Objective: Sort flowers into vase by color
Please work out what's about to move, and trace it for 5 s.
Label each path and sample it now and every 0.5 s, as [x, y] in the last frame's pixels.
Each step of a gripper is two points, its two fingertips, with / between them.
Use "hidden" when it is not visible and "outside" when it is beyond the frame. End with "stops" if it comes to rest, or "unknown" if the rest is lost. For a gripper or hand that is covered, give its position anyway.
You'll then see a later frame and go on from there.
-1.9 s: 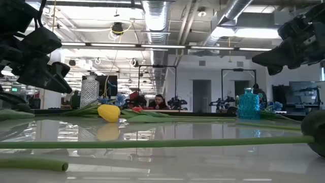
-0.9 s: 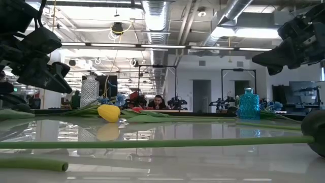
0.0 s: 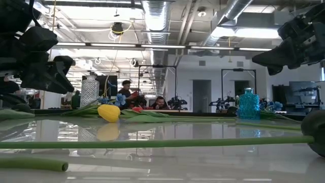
robot's left gripper: [71, 91]/[66, 93] [95, 44]/[94, 41] [102, 24]/[101, 19] [137, 38]/[137, 36] [141, 47]/[141, 46] [138, 54]/[139, 54] [137, 61]/[138, 61] [138, 60]/[140, 61] [141, 51]/[143, 52] [141, 50]/[144, 52] [147, 45]/[148, 45]
robot's right gripper: [255, 61]/[253, 62] [255, 61]/[253, 62] [255, 61]/[253, 62] [254, 59]/[252, 60] [249, 18]/[248, 21] [227, 31]/[226, 32] [205, 40]/[204, 40] [227, 64]/[226, 64] [255, 70]/[255, 70] [262, 57]/[264, 57] [277, 68]/[287, 68]

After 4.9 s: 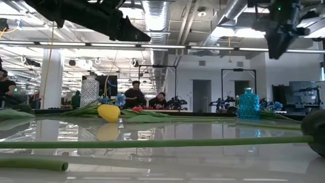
blue flower bunch: [269, 109] [269, 109] [265, 110] [259, 107] [251, 78] [244, 49] [241, 39] [243, 44] [244, 44] [243, 42] [241, 43]
robot's left gripper: [149, 41]/[150, 41] [144, 51]/[145, 52] [143, 54]/[144, 55] [140, 60]/[140, 61] [139, 61]/[140, 62] [139, 61]/[140, 62] [137, 65]/[138, 65] [136, 66]/[137, 67] [135, 68]/[136, 69] stops
robot's right gripper: [273, 60]/[279, 60] [268, 94]/[281, 94] [272, 118]/[284, 116] [279, 113]/[280, 113] [265, 75]/[266, 75] [235, 41]/[236, 41] [241, 54]/[242, 54] [242, 62]/[243, 62] [242, 61]/[243, 61] [242, 58]/[243, 58] [237, 65]/[238, 65]

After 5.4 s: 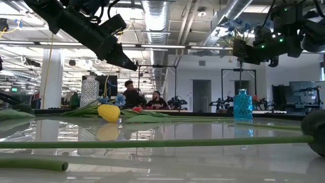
blue flower bunch: [240, 44] [236, 51] [230, 59] [228, 63] [228, 65] stops
blue flower bunch: [99, 106] [99, 106] [99, 106] [99, 106] [99, 106] [99, 106] [99, 106] [100, 106] [105, 107] [115, 107] [121, 107]
clear glass vase: [89, 95] [89, 95] [89, 95] [89, 95] [89, 95] [89, 95] [89, 95] [90, 95] [95, 95] [103, 95] [107, 95]
dark tulip with green leaves: [11, 115] [11, 115] [11, 115] [11, 115] [11, 115] [11, 115] [11, 115] [11, 115] [14, 115] [19, 115] [22, 115]
robot's left gripper: [135, 69]/[136, 70] [135, 69]/[136, 70] [135, 69]/[137, 69] [134, 70]/[136, 70] [118, 69]/[119, 66] [77, 97]/[80, 99] [69, 113]/[70, 117] [67, 112]/[66, 116] [69, 117]/[68, 119] [110, 99]/[110, 99] [93, 86]/[93, 86]
robot's right gripper: [238, 58]/[239, 59] [239, 62]/[239, 62] [234, 71]/[237, 72] [237, 76]/[243, 76] [243, 72]/[247, 75] [247, 65]/[245, 69] [252, 63]/[247, 67] [252, 63]/[247, 67] [252, 63]/[247, 67] [252, 65]/[247, 69] [258, 63]/[250, 67]

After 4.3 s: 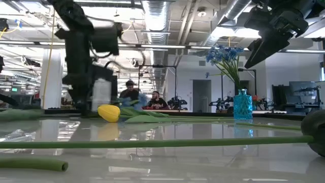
blue flower bunch: [112, 107] [118, 107] [125, 107] [126, 107] [126, 107] [124, 90] [121, 48] [117, 5] [150, 2] [158, 3] [158, 3]
clear glass vase: [102, 95] [106, 95] [110, 95] stops
dark tulip with green leaves: [17, 115] [20, 115] [24, 115] [24, 115] [24, 115] [25, 115] [27, 116] stops
robot's left gripper: [83, 114]/[83, 114] [119, 80]/[119, 80] [85, 94]/[85, 94] [89, 112]/[85, 116] [88, 120]/[85, 124] [92, 120]/[92, 121] [118, 54]/[118, 54] outside outside outside outside
robot's right gripper: [252, 63]/[247, 67] [256, 63]/[250, 68] [259, 63]/[252, 67] [262, 61]/[254, 66] [261, 61]/[253, 66] [261, 61]/[252, 66] [253, 54]/[246, 60] [228, 36]/[222, 44] [181, 10]/[178, 19] [161, 9]/[161, 17] [157, 14]/[158, 20]

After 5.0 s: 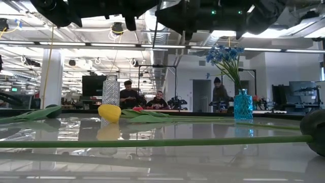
blue flower bunch: [158, 3] [170, 4] [196, 79] [206, 109] [206, 109] [207, 88] [208, 52] [225, 26] [257, 24] [261, 35] [257, 43]
robot's left gripper: outside [156, 11]/[159, 4] [146, 34]/[150, 28] [146, 45]/[150, 40] [150, 65]/[153, 64] [150, 67]/[152, 65] [149, 68]/[151, 66] [148, 70]/[150, 68] [148, 70]/[150, 68] [150, 67]/[152, 64] [150, 66]/[153, 63]
robot's right gripper: [157, 14]/[158, 20] [169, 25]/[169, 26] [204, 30]/[204, 31] [233, 68]/[233, 71] [252, 103]/[252, 106] [253, 126]/[252, 126] [244, 97]/[244, 97] [234, 39]/[235, 40] [250, 47]/[251, 48] [251, 59]/[252, 59] [246, 63]/[247, 63]

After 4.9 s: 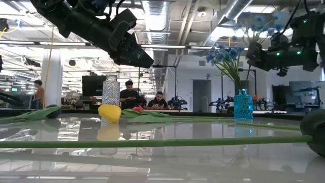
blue flower bunch: [227, 68] [227, 68] [226, 69] [225, 69] [223, 68] [217, 68] [225, 67] stops
blue flower bunch: [258, 42] [251, 48] [246, 53] [245, 55] [242, 60] [235, 66] stops
blue glass vase: [243, 105] [242, 105] [242, 105] [242, 105] [239, 105] [231, 105] [238, 105] stops
robot's left gripper: [150, 66]/[153, 63] [150, 66]/[153, 63] [150, 67]/[153, 64] [149, 67]/[152, 65] [149, 68]/[151, 66] [149, 68]/[151, 66] [149, 68]/[151, 66] [146, 72]/[148, 71] [143, 70]/[136, 62] [114, 40]/[82, 14] [32, 77]/[26, 68]
robot's right gripper: [247, 61]/[248, 62] [243, 67]/[244, 67] [240, 72]/[241, 73] [238, 76]/[240, 76] [235, 82]/[241, 83] [229, 92]/[234, 90] [238, 89]/[241, 87] [244, 76]/[247, 78] [262, 67]/[260, 77] [275, 56]/[265, 74] [282, 67]/[270, 84]

